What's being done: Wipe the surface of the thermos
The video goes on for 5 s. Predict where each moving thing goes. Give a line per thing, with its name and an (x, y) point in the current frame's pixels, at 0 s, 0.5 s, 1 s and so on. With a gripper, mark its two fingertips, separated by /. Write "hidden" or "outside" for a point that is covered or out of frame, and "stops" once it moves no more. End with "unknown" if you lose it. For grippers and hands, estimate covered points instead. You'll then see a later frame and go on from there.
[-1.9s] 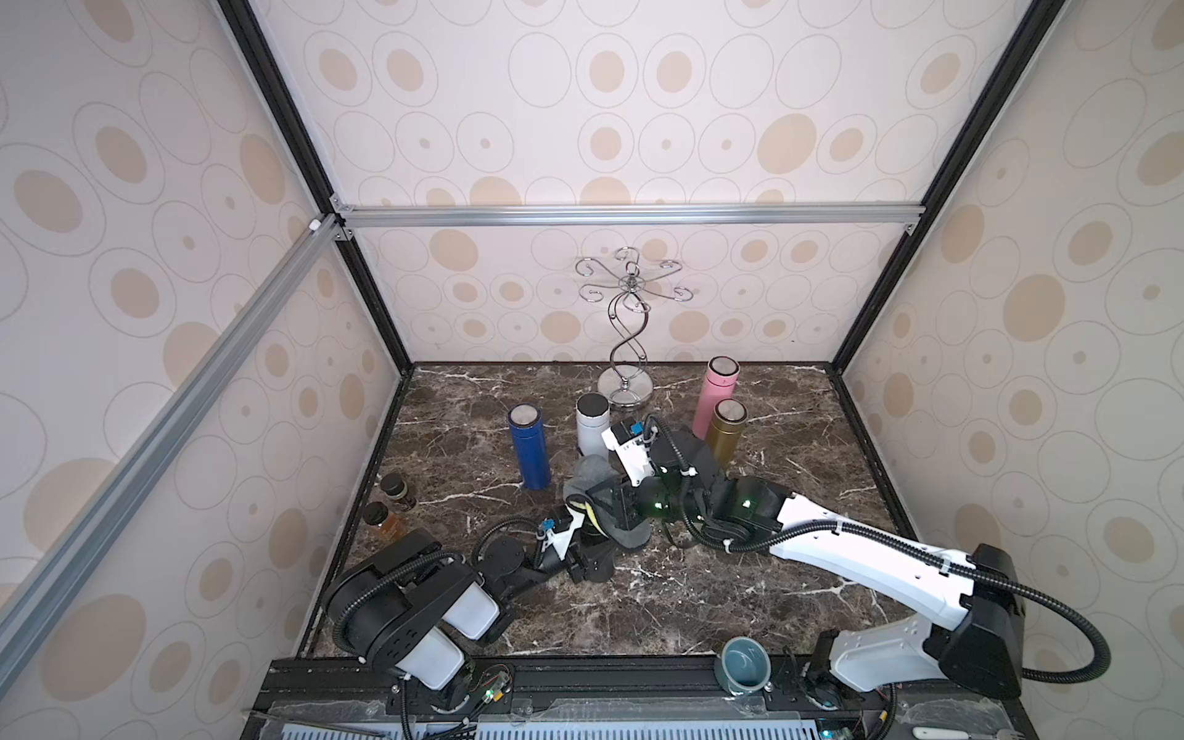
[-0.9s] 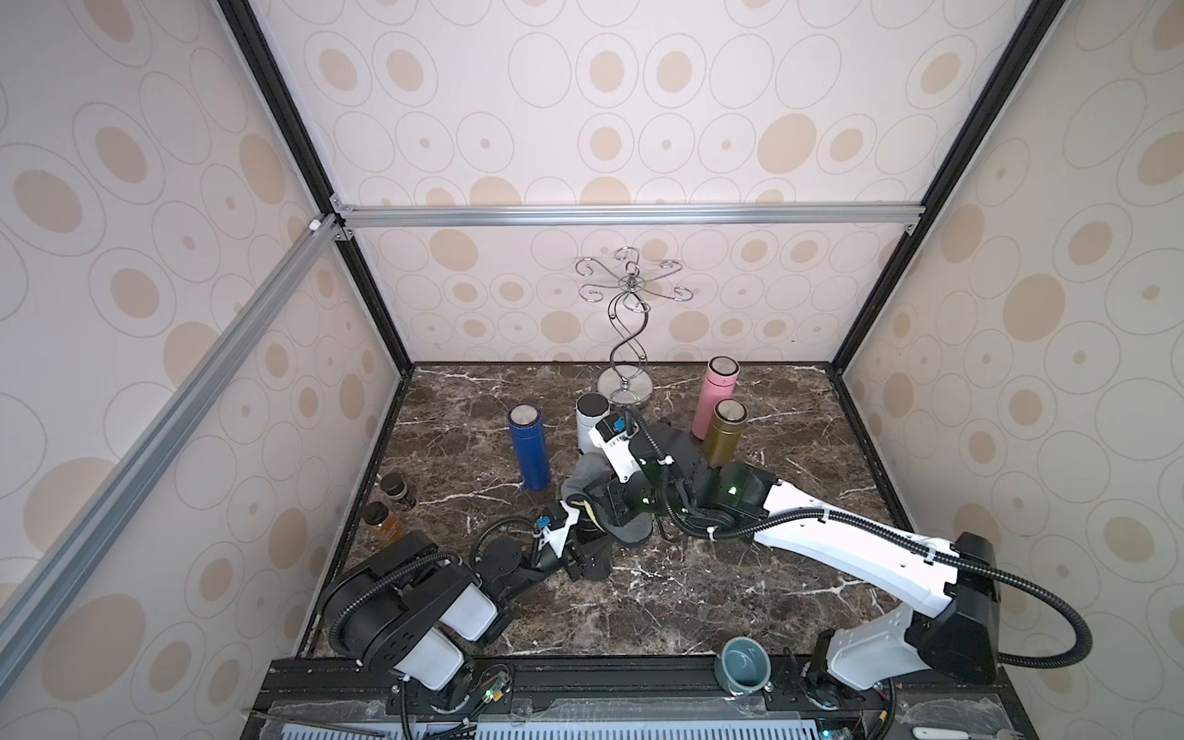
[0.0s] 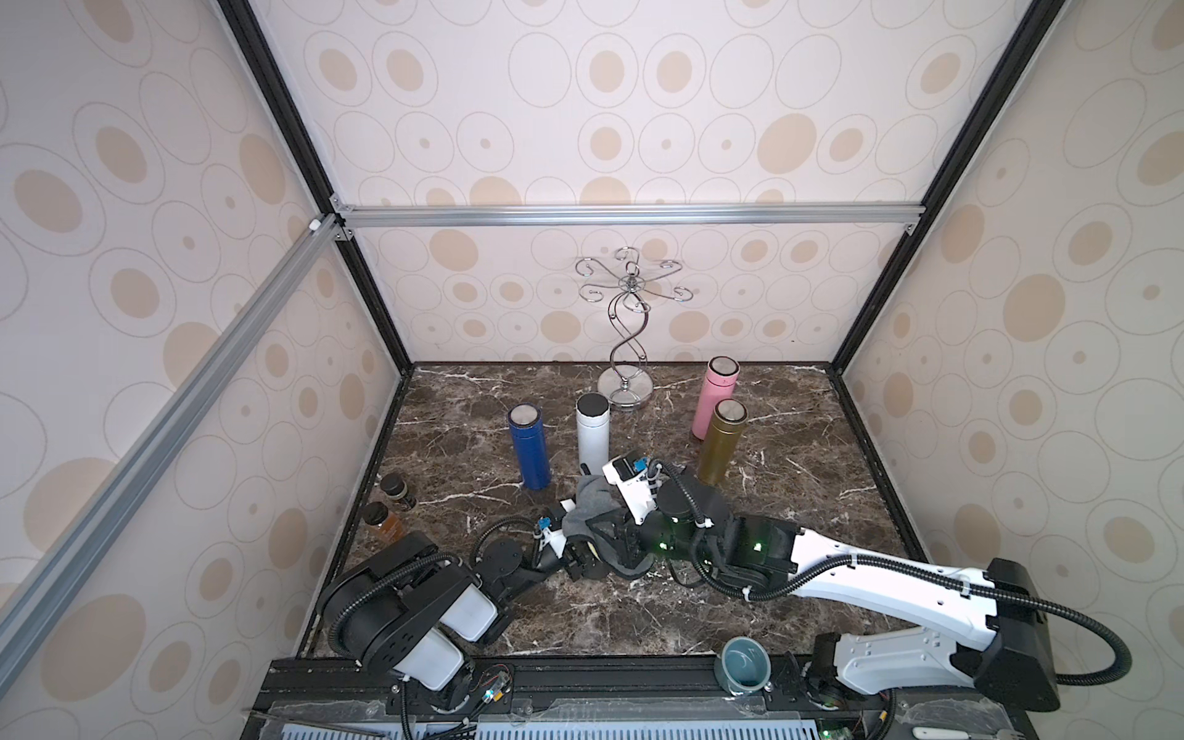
grey and yellow cloth: (607, 524) (609, 527) (643, 559) (633, 563) (642, 540) (638, 513) (621, 497) (619, 494) (632, 503) (641, 522) (643, 519)
left gripper: (603, 559)/(585, 536) (605, 559)/(586, 536) (605, 558)/(586, 536) (605, 557)/(586, 534) (605, 555)/(586, 533) (606, 556)/(588, 534) (607, 557)/(588, 535) (610, 559)/(592, 537) (616, 549)/(596, 527) (620, 536)/(598, 516) (618, 536)/(595, 516)
right gripper: (592, 527)/(594, 520) (596, 531)/(598, 524) (626, 559)/(628, 552) (616, 563)/(618, 556) (624, 539)/(626, 531) (624, 509)/(626, 502) (611, 492)/(612, 485) (612, 490)/(614, 483) (621, 499)/(622, 492) (623, 517)/(625, 510) (627, 515)/(629, 508)

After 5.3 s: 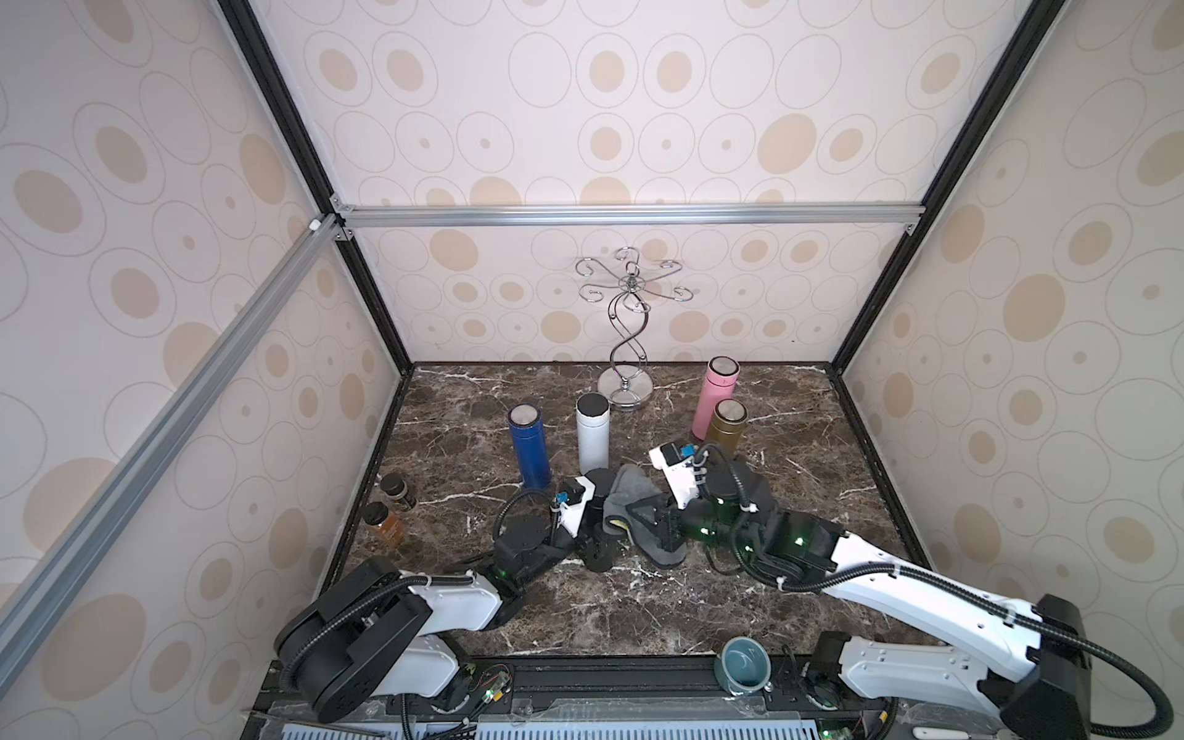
black thermos: (599, 520) (588, 511) (555, 495) (542, 489) (542, 491) (540, 492) stops
grey and yellow cloth: (644, 514) (679, 514) (667, 516) (650, 511) (630, 505) (614, 511) (614, 514) (623, 531) (618, 540) (599, 544) (595, 564)
left gripper: (616, 536)/(594, 516) (609, 512)/(579, 499) (566, 485)/(545, 478) (549, 474)/(530, 470) (547, 474)/(528, 470) (543, 474)/(524, 470) (538, 477)/(520, 472) (548, 474)/(529, 468) stops
right gripper: (629, 512)/(631, 505) (666, 505)/(668, 498) (655, 504)/(657, 496) (641, 497)/(643, 489) (623, 490)/(625, 482) (609, 496)/(610, 489) (609, 499)/(610, 492) (616, 518)/(618, 511) (614, 527)/(616, 520) (599, 529)/(600, 522) (588, 552)/(588, 545)

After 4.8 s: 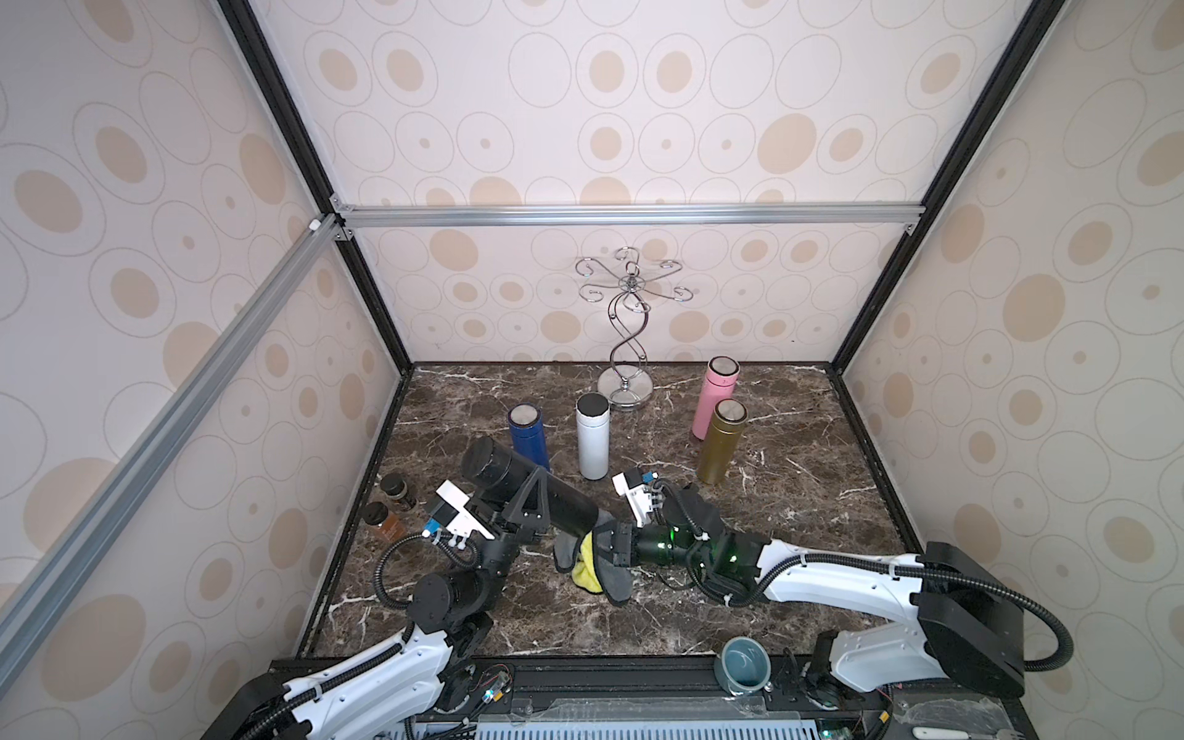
black thermos: (531, 487) (536, 487) (540, 483) (546, 485) (554, 482) (581, 473) (627, 468) (657, 460) (670, 450) (675, 438) (674, 424)
grey and yellow cloth: (594, 555) (598, 577) (577, 557) (592, 556) (632, 561) (680, 553) (704, 550) (729, 548) (740, 549) stops
left gripper: (542, 468)/(524, 464) (549, 468)/(529, 466) (555, 468)/(533, 464) (559, 470)/(537, 466) (568, 470)/(545, 465) (599, 462)/(573, 459) (646, 466)/(618, 460) (676, 464)/(646, 456) (687, 458)/(658, 449) (691, 448)/(661, 439) (691, 435)/(660, 428)
right gripper: (592, 544)/(592, 536) (583, 564)/(583, 557) (562, 542)/(562, 535) (572, 542)/(573, 535) (616, 549)/(618, 542) (666, 541)/(668, 534) (692, 538)/(696, 530) (718, 535)/(722, 528) (729, 536)/(732, 529) stops

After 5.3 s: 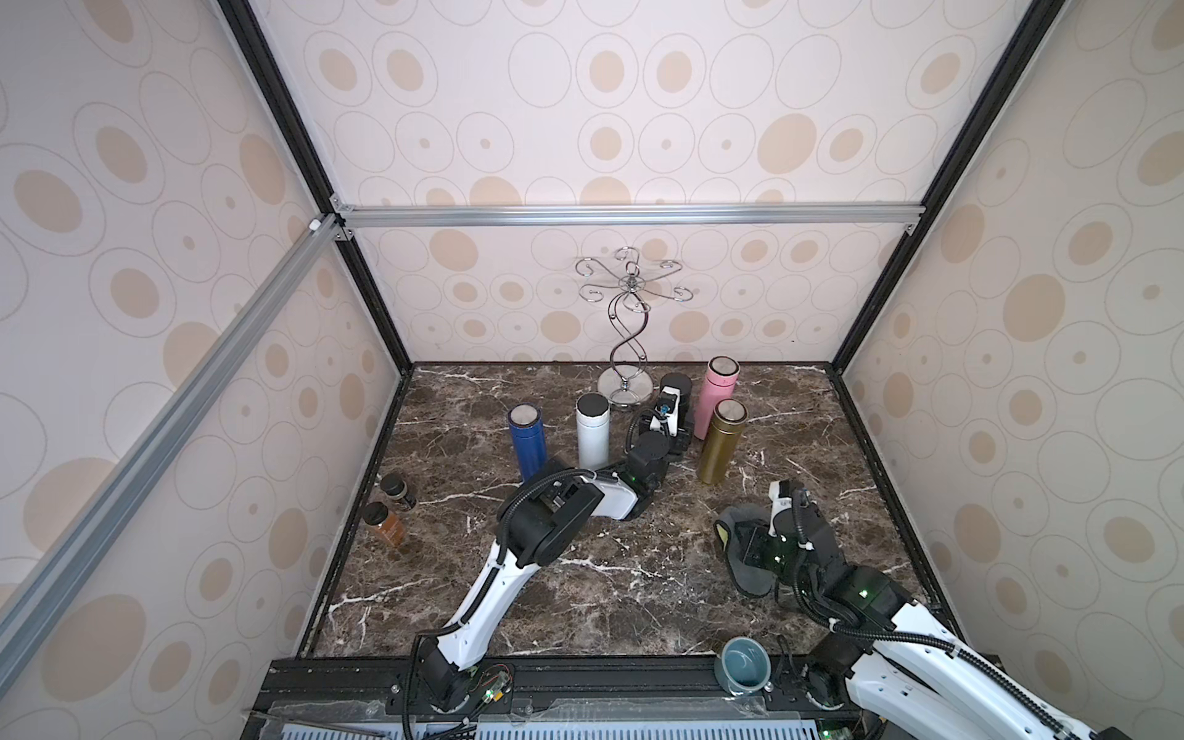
grey and yellow cloth: (746, 549) (746, 549) (746, 549) (746, 549) (741, 546) (738, 542) (734, 540) (725, 539) (714, 534) stops
left gripper: (690, 427)/(659, 422) (697, 429)/(666, 420) (701, 429)/(656, 417) (700, 435)/(649, 422) (695, 446)/(644, 431) (692, 461)/(643, 443) (680, 475)/(631, 456) (650, 477)/(598, 463) (622, 477)/(568, 467) (623, 464)/(564, 459) (626, 457)/(564, 454)
right gripper: (734, 535)/(738, 527) (734, 535)/(738, 527) (734, 535)/(738, 527) (734, 535)/(738, 527) (730, 530)/(734, 523) (727, 527)/(731, 519) (723, 525)/(727, 518) (712, 524)/(716, 516) (701, 519)/(705, 512) stops

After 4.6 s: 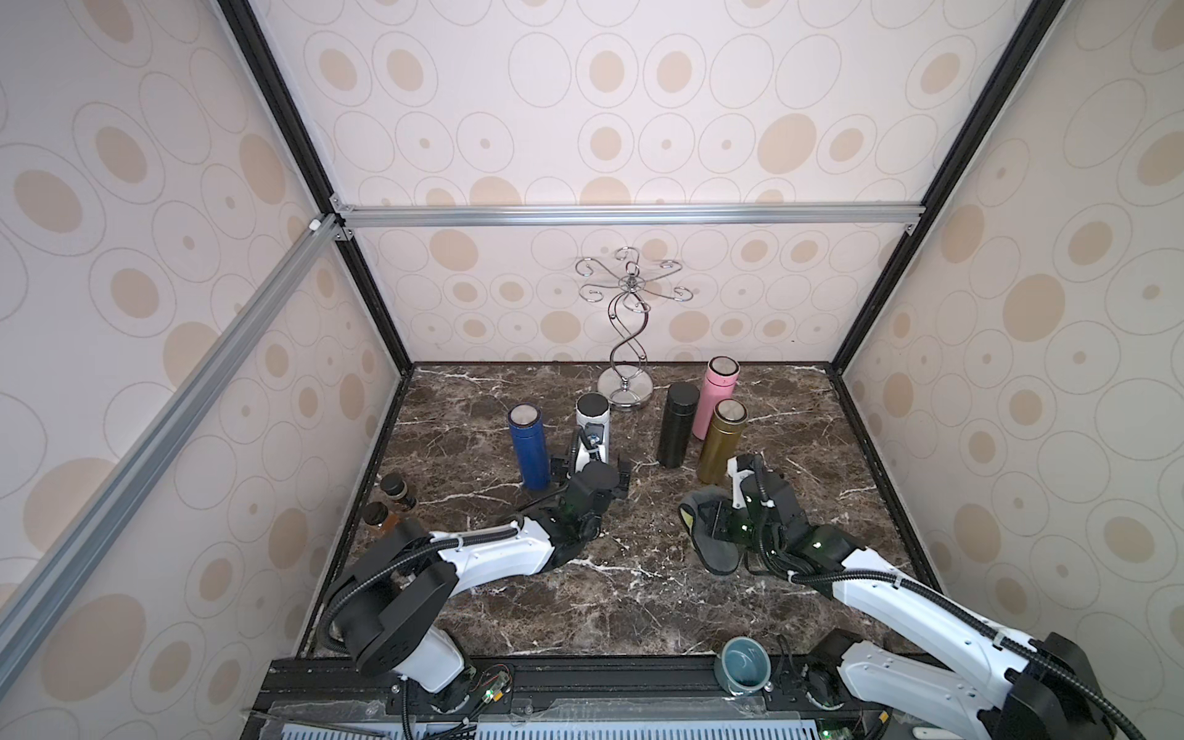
white thermos: (594, 435) (594, 435) (594, 435) (594, 435) (595, 433) (596, 433) (598, 438) (608, 456) (612, 492) (608, 516) (604, 520)
grey and yellow cloth: (712, 529) (715, 527) (717, 525) (719, 525) (720, 525) (720, 525) (720, 527) (716, 528) (696, 521) (661, 494) (644, 497)
left gripper: (625, 461)/(564, 457) (626, 456)/(564, 453) (626, 451)/(564, 449) (622, 445)/(563, 444) (623, 441)/(566, 439) (618, 439)/(573, 437) (618, 444)/(579, 440) (628, 465)/(591, 457) (630, 502)/(598, 488) (626, 524)/(595, 510) (623, 527)/(591, 512)
right gripper: (697, 514)/(701, 507) (701, 512)/(705, 505) (704, 511)/(708, 503) (706, 511)/(710, 503) (707, 511)/(710, 503) (707, 511)/(710, 503) (707, 512)/(710, 504) (705, 514)/(708, 506) (686, 507)/(689, 499) (653, 482)/(655, 475) (638, 484)/(640, 477)

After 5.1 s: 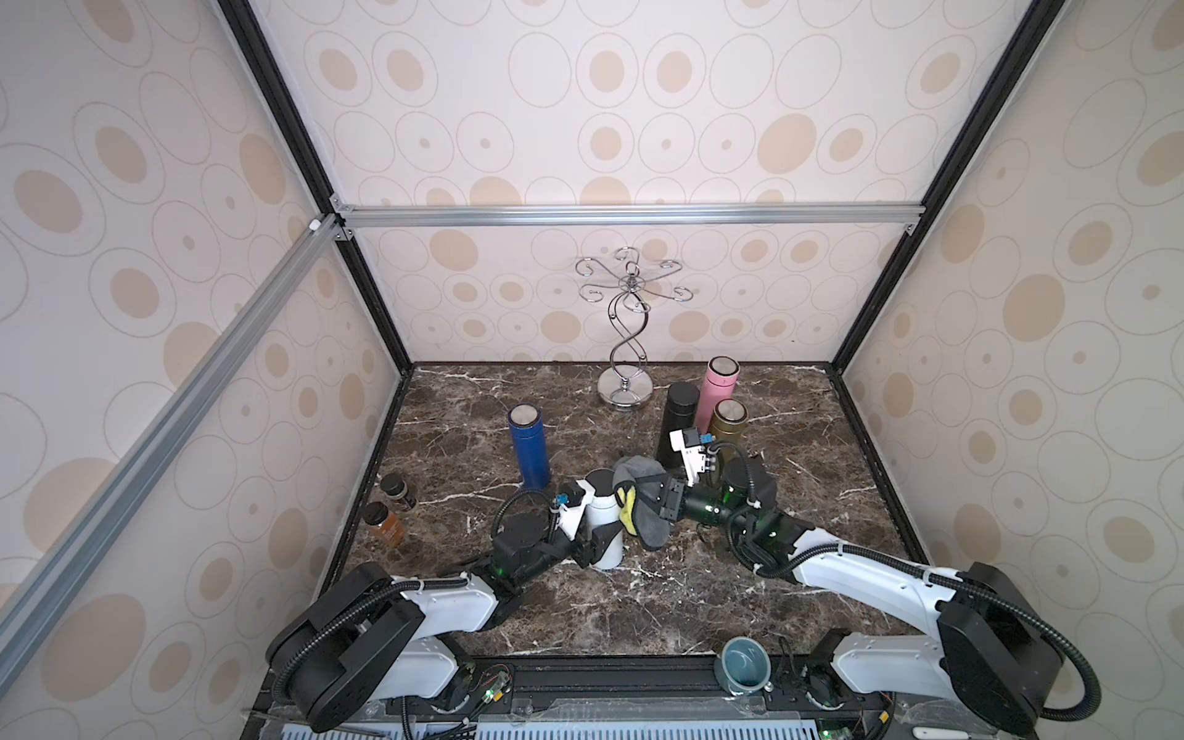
white thermos: (603, 520) (596, 509) (597, 508) (596, 503) (596, 497) (599, 494) (603, 483) (605, 481) stops
grey and yellow cloth: (642, 501) (655, 520) (641, 507) (641, 520) (637, 505) (644, 531) (634, 546) (631, 549) (624, 543) stops
left gripper: (622, 527)/(590, 512) (616, 512)/(586, 499) (617, 513)/(588, 500) (616, 508)/(586, 496) (616, 501)/(586, 488) (618, 496)/(588, 485) (621, 483)/(592, 475) (623, 479)/(594, 472) (627, 478)/(597, 472) stops
right gripper: (636, 488)/(638, 481) (646, 507)/(648, 499) (632, 496)/(634, 489) (635, 509)/(637, 501) (630, 494)/(632, 487) (636, 520)/(638, 512) (622, 535)/(624, 527) (618, 538)/(620, 531) (610, 530)/(612, 523) stops

